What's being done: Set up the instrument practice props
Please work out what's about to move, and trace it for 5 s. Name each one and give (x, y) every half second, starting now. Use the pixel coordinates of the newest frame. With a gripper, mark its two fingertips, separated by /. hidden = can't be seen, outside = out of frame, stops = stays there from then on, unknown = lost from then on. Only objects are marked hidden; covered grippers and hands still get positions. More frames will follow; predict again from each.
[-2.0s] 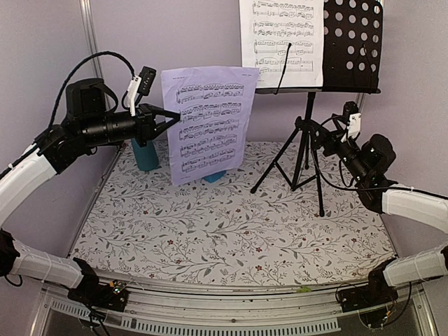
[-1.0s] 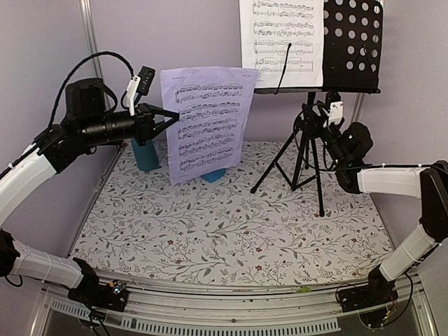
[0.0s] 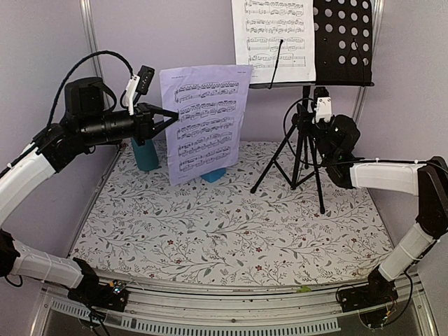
purple music sheet: (205, 121) (205, 122) (205, 121) (204, 120) (203, 121) (191, 116) (163, 93) (140, 58) (117, 24) (124, 6) (148, 7)
black music stand: (305, 90) (312, 95) (314, 95) (314, 95) (312, 95) (306, 96) (297, 97) (287, 100) (277, 102) (272, 104) (272, 104)
white music sheet: (274, 37) (284, 40) (285, 40) (285, 40) (282, 40) (273, 40) (262, 41) (248, 42) (234, 43) (227, 43) (228, 45)
robot's left gripper: (177, 116)/(177, 116) (177, 116)/(177, 116) (177, 116)/(177, 116) (176, 115)/(176, 115) (175, 115)/(175, 115) (170, 112)/(170, 112) (132, 92)/(132, 92) (104, 63)/(104, 63) (74, 14)/(74, 14) outside outside
robot's right gripper: (299, 105)/(313, 104) (303, 123)/(322, 122) (307, 137)/(328, 135) (306, 147)/(319, 145) (309, 147)/(312, 146) (303, 149)/(306, 148) (295, 153)/(297, 152) (282, 160)/(284, 159) (271, 165)/(273, 164) (264, 173)/(276, 168) (276, 155)/(295, 150)

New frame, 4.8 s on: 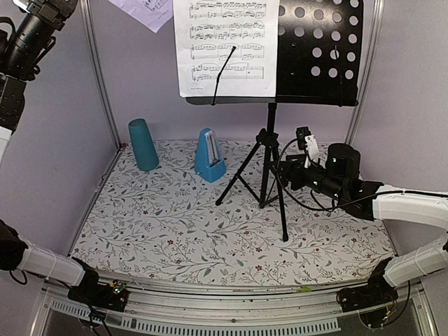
purple music sheet: (146, 6) hidden (78, 24) (141, 60) (199, 60) (252, 47) (273, 29) (277, 24) (279, 26) (284, 30) (286, 28)
robot's left gripper: outside outside outside (140, 9)/(140, 9) (197, 38)/(197, 38) (210, 18)/(210, 18) outside outside outside outside outside
robot's right gripper: (269, 164)/(287, 158) (281, 151)/(301, 146) (291, 146)/(299, 135) (292, 120)/(298, 109) (302, 97)/(314, 89) (333, 79)/(350, 72) (338, 63)/(360, 63) (332, 66)/(346, 65) (339, 67)/(340, 67) (351, 72)/(351, 72) (346, 69)/(346, 69)

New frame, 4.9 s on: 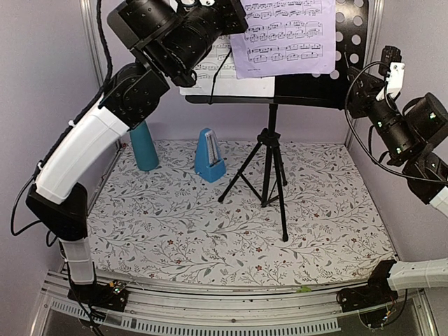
purple music sheet: (283, 27) (286, 31) (286, 35) (290, 38) (298, 41) (306, 41) stops
robot's left gripper: outside (253, 9)/(253, 9) (248, 9)/(248, 9) (251, 9)/(251, 9) (268, 14)/(268, 14) (277, 12)/(277, 12) (279, 17)/(279, 17) (281, 19)/(281, 19) (281, 19)/(281, 19) (282, 21)/(282, 21) (283, 23)/(283, 23)
robot's right gripper: (348, 70)/(349, 70) (343, 68)/(343, 68) (342, 68)/(343, 68) (333, 70)/(333, 70) (326, 73)/(326, 73) (323, 75)/(328, 74) (330, 73)/(351, 66) (334, 55)/(354, 49) (344, 63)/(359, 63) (343, 73)/(353, 71) (343, 72)/(348, 72)

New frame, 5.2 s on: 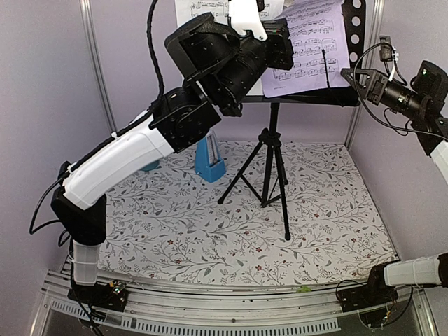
purple music sheet: (307, 42) (315, 43) (325, 48) (336, 60) (345, 66) (346, 66) (344, 63) (342, 60) (339, 59) (323, 50) (321, 48)
robot's left gripper: (283, 23)/(283, 23) (280, 22)/(289, 23) (280, 21)/(288, 22) (282, 21)/(290, 22) (281, 29)/(288, 30) (270, 34)/(276, 35) (280, 57)/(284, 58) (307, 75)/(311, 77) (328, 66)/(335, 69) (292, 19)/(299, 18) (295, 27)/(301, 26)
robot's right gripper: (343, 72)/(346, 72) (347, 73)/(347, 73) (354, 79)/(354, 79) (353, 78)/(353, 78) (355, 82)/(355, 82) (352, 82)/(357, 83) (354, 80)/(363, 82) (357, 74)/(366, 76) (355, 76)/(365, 78) (354, 79)/(365, 81) (345, 77)/(352, 81)

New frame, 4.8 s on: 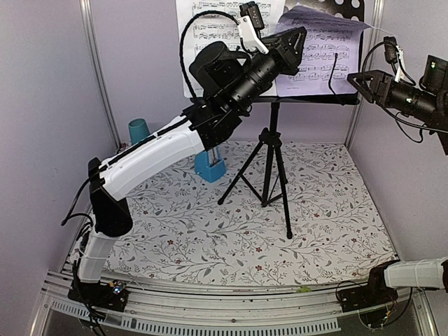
purple music sheet: (321, 48) (321, 47) (319, 45) (318, 45) (317, 43) (317, 44) (316, 44) (315, 41) stops
robot's left gripper: (297, 30)/(303, 30) (291, 20)/(297, 19) (288, 15)/(294, 14) (288, 17)/(293, 15) (290, 19)/(294, 18) (290, 19)/(294, 18) (291, 19)/(294, 18) (294, 24)/(297, 23) (292, 18)/(295, 17) (278, 11)/(282, 10) outside
robot's right gripper: (349, 77)/(357, 79) (339, 68)/(345, 74) (328, 70)/(331, 75) (326, 71)/(326, 72) (324, 73)/(324, 73) (323, 71)/(325, 73) (336, 58)/(338, 60) (335, 26)/(336, 28) (339, 5)/(339, 9) (330, 3)/(331, 7) (332, 3)/(333, 7)

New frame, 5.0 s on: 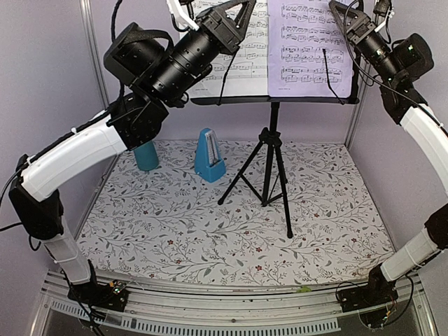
blue metronome: (209, 158) (209, 158) (209, 158) (209, 158) (209, 158) (209, 158) (209, 158) (209, 158) (204, 163) (198, 185) (197, 197)
robot's left gripper: outside (226, 6)/(231, 5) (175, 31)/(181, 29) (140, 99)/(151, 96) (152, 131)/(177, 127) (178, 116)/(199, 115) (196, 133)/(216, 135) (205, 137)/(218, 140) (198, 142)/(211, 144) (182, 165)/(198, 164) (184, 180)/(200, 180)
robot's right gripper: (332, 3)/(333, 7) (340, 1)/(341, 5) (344, 8)/(345, 13) (356, 56)/(362, 60) (340, 130)/(353, 134) (333, 147)/(348, 150) (330, 149)/(345, 152) (328, 151)/(343, 154) (325, 154)/(340, 155) (319, 157)/(332, 157) (314, 162)/(326, 160)

